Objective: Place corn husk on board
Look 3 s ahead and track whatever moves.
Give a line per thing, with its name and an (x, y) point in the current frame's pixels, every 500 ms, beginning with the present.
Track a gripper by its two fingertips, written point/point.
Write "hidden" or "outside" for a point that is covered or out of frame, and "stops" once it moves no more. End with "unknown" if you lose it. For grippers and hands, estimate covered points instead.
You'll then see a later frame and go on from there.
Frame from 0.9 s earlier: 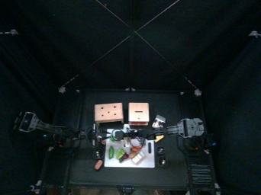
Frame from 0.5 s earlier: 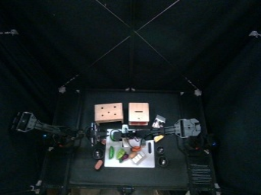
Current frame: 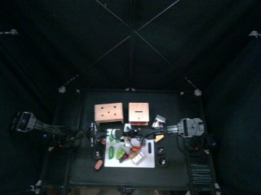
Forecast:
robot's right gripper: (118, 140)/(118, 132) (123, 142)/(123, 134) (125, 140)/(127, 133) (125, 135)/(130, 129) (124, 139)/(129, 133) stops

